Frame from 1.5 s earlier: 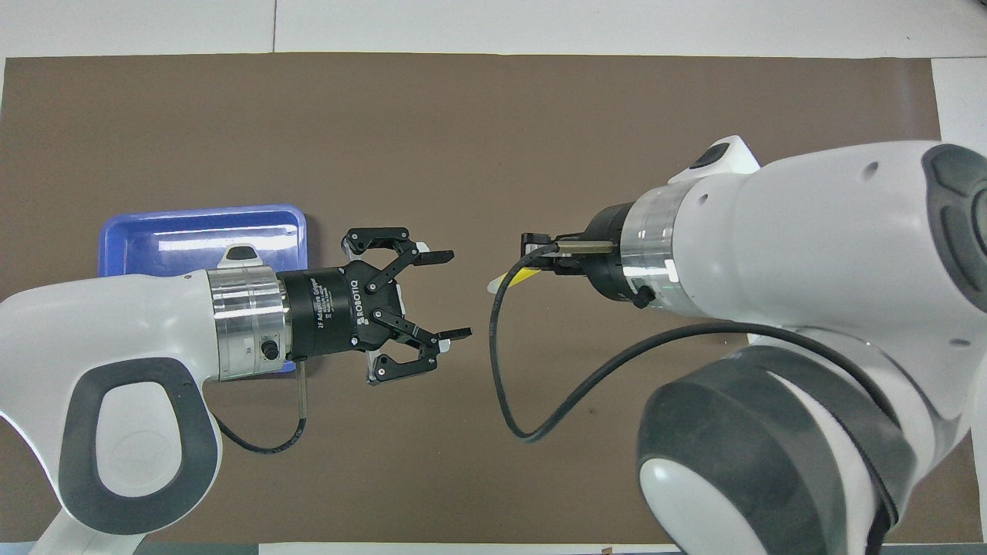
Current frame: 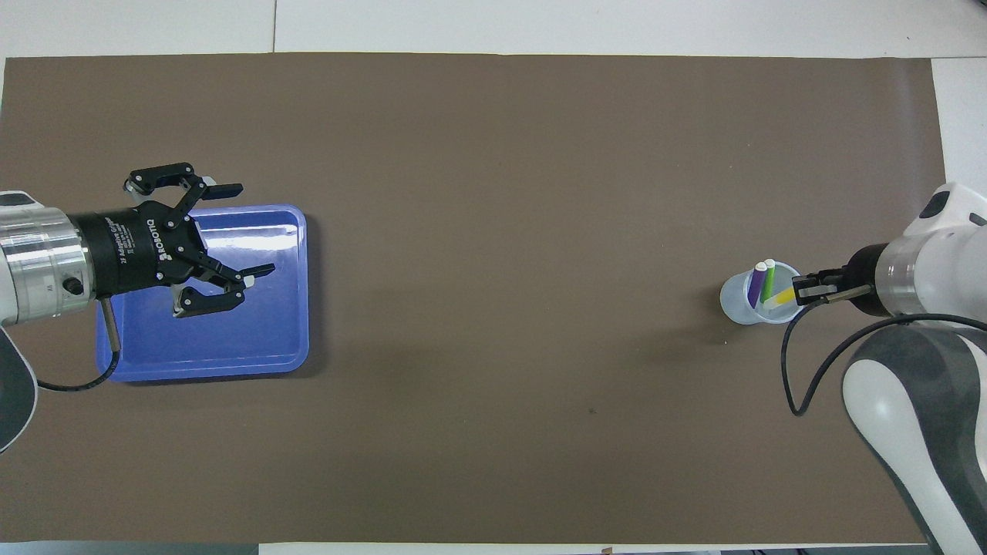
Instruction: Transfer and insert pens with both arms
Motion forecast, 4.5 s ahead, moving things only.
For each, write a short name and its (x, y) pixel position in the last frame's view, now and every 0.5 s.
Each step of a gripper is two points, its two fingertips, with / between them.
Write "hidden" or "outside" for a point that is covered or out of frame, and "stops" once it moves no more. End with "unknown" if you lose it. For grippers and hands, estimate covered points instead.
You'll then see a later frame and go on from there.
yellow pen: (790, 294) (794, 290) (787, 291) (774, 294) (767, 289) stops
robot's left gripper: (237, 190)/(267, 262) (221, 184)/(249, 258) (216, 174)/(223, 251) (133, 197)/(81, 255) (141, 249)/(65, 271) (152, 245)/(71, 260) (145, 240)/(61, 247) stops
robot's right gripper: (810, 280)/(797, 283) (815, 275)/(802, 278) (806, 275)/(793, 278) (794, 284)/(781, 287) (828, 263)/(768, 278) (886, 241)/(815, 251) (945, 236)/(863, 240) (952, 236)/(866, 239) (940, 237)/(855, 240) (934, 237)/(849, 239)

